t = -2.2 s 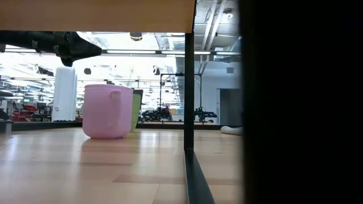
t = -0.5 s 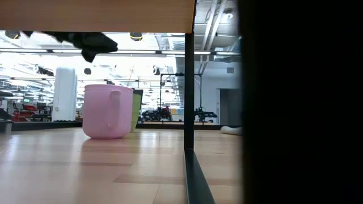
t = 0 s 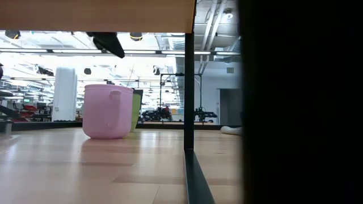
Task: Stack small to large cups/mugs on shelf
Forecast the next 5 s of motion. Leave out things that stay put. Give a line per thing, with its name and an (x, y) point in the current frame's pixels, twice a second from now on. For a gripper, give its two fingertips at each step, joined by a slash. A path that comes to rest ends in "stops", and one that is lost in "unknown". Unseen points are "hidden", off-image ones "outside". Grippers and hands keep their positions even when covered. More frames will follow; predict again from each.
robot's left gripper: (124, 57)/(123, 55) (116, 57)/(115, 54) (115, 58)/(115, 55) (120, 56)/(118, 54) (122, 55)/(120, 53) (118, 53)/(115, 50) (119, 56)/(115, 51) (116, 60)/(116, 54) (99, 88)/(98, 84) (99, 89)/(98, 86) (103, 90)/(104, 88)
robot's right gripper: (281, 62)/(285, 64) (282, 69)/(286, 71) (282, 69)/(286, 71) (282, 69)/(286, 71) (283, 70)/(287, 72) (283, 71)/(287, 73) (283, 71)/(287, 73) (283, 72)/(287, 74) (284, 74)/(288, 77) stops

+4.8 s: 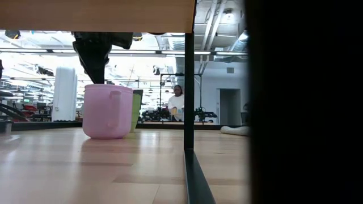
robot's left gripper: (101, 89)/(101, 87) (101, 94)/(103, 92) (98, 114)/(98, 114) (112, 105)/(112, 104) (107, 105)/(107, 104) (96, 105)/(98, 105) (100, 104)/(102, 105) stops

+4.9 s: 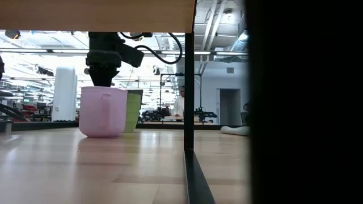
pink plastic mug: (103, 112) (100, 112) (96, 111) (96, 98) (99, 68) (92, 35) (78, 15) hidden hidden hidden hidden
robot's left gripper: (102, 104)/(102, 104) (101, 105)/(101, 105) (100, 105)/(100, 105) (95, 92)/(95, 92) (102, 64)/(102, 64) (99, 40)/(99, 40) (67, 1)/(67, 1) outside outside outside outside
robot's right gripper: (284, 75)/(288, 77) (284, 75)/(288, 77) (284, 75)/(288, 77) (284, 75)/(288, 77) (284, 75)/(288, 77) (284, 75)/(288, 78) (285, 79)/(290, 83) stops

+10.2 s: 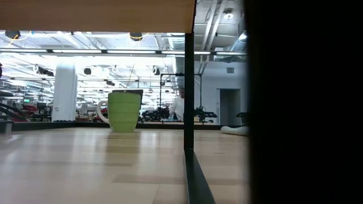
robot's left gripper: outside (101, 9)/(103, 10) (109, 25)/(111, 26) (115, 48)/(117, 49) (119, 60)/(120, 60) (121, 69)/(122, 69) (113, 83)/(114, 83) (102, 92)/(103, 92) (102, 100)/(103, 101) (105, 107)/(106, 107) (103, 108)/(103, 107)

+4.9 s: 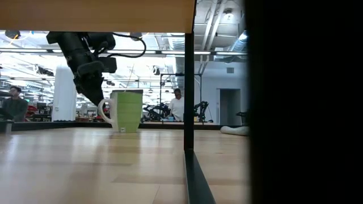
robot's left gripper: (103, 108)/(104, 107) (107, 106)/(108, 104) (101, 108)/(102, 107) (99, 101)/(99, 99) (119, 77)/(119, 75) (127, 64)/(126, 64) (121, 70)/(121, 70) (129, 76)/(129, 76) (128, 76)/(128, 76) (126, 86)/(125, 85) (124, 99)/(122, 99)

